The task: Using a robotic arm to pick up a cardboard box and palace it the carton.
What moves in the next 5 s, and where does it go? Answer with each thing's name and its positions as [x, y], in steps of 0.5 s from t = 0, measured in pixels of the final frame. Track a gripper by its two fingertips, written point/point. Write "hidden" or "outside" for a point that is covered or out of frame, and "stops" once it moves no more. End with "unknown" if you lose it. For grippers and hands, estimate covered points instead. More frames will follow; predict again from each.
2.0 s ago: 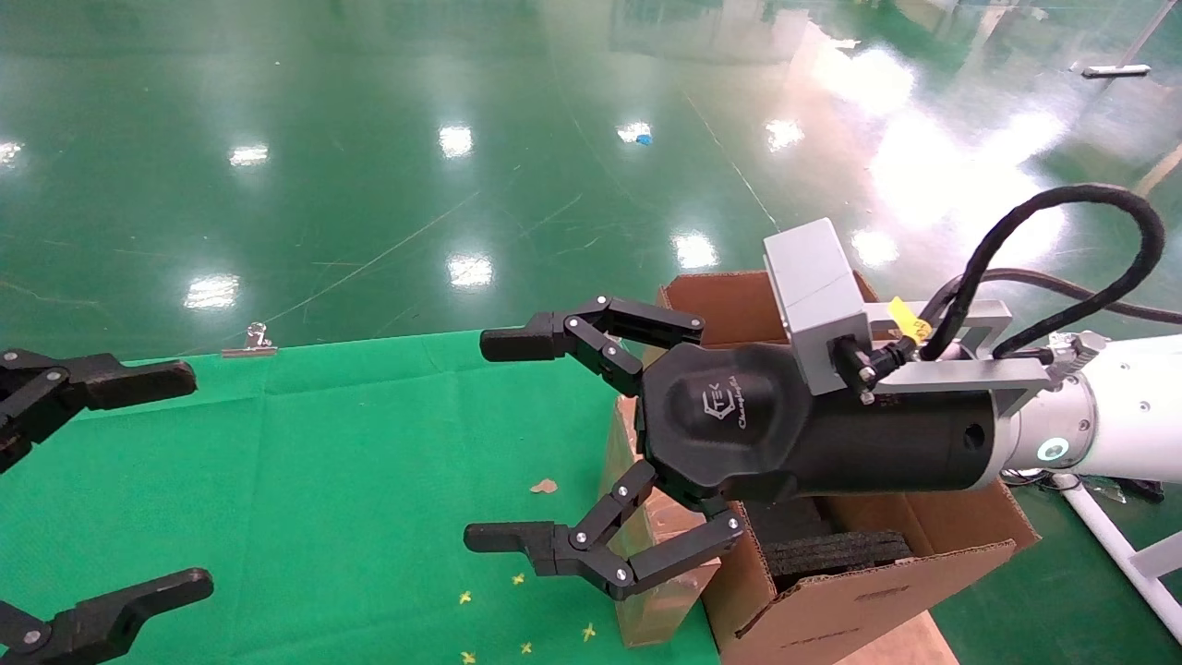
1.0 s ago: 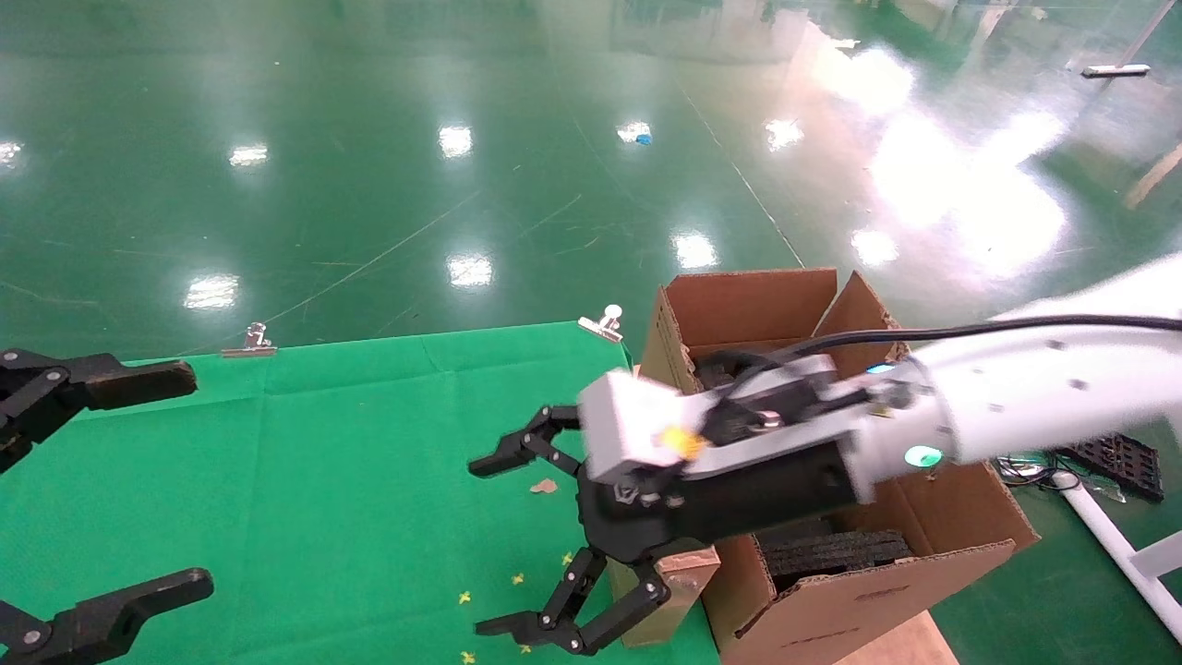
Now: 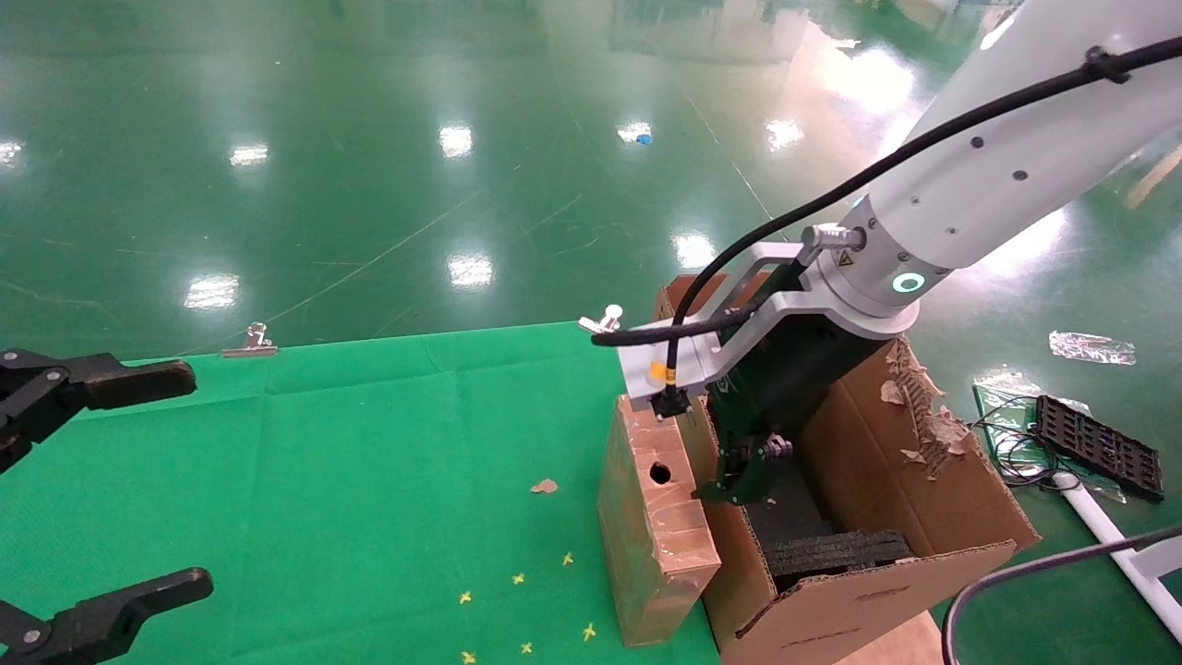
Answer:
small brown cardboard box: [656, 519] [656, 519] [656, 519] [658, 519] [660, 518] [663, 517] [654, 357] [664, 244] [752, 320] [839, 396] [883, 445]
robot's right gripper: [649, 499]/[623, 409] [675, 526]/[647, 439] [666, 515]/[673, 432] [616, 511]/[671, 468] [616, 519]/[674, 481] [628, 534]/[679, 498] [634, 510]/[663, 487] [689, 268]/[702, 261] [864, 283]/[878, 279] [900, 397]/[914, 394] [885, 445]/[898, 442]

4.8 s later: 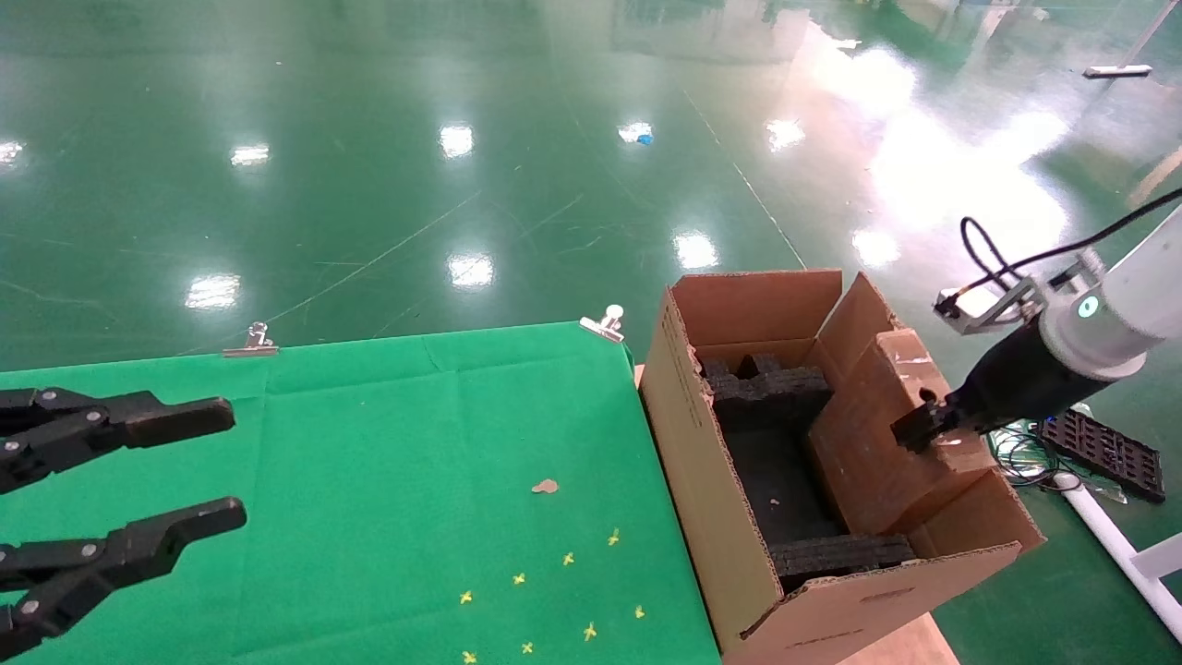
small brown cardboard box: [892, 441] [870, 450] [850, 457] [856, 457] [824, 480] [816, 486] stops
robot's right gripper: [897, 427]/[910, 424] [859, 465]/[870, 463] [837, 466]/[847, 463] [846, 461]/[862, 456] [840, 402]/[876, 394] [846, 245]/[901, 227] [742, 251]/[790, 229] [608, 305]/[646, 270] [515, 356]/[547, 294] [462, 449]/[483, 328] [450, 546]/[461, 371]

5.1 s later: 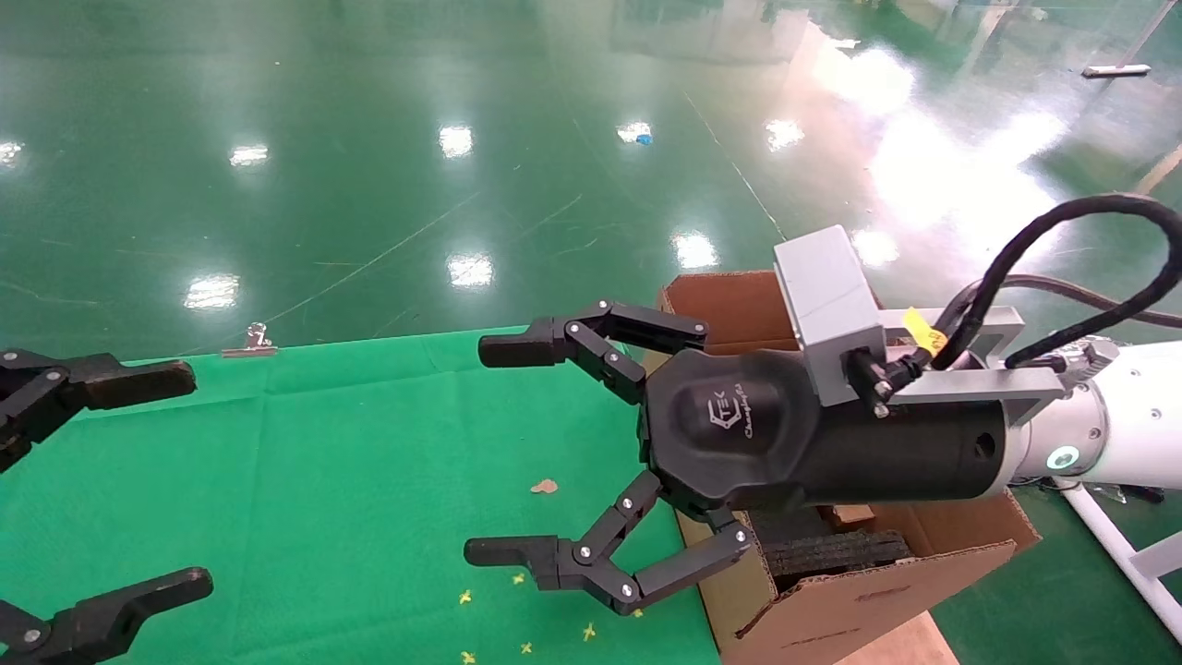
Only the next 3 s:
robot's right gripper: [450, 545]/[461, 371] [452, 527]/[464, 362] stops

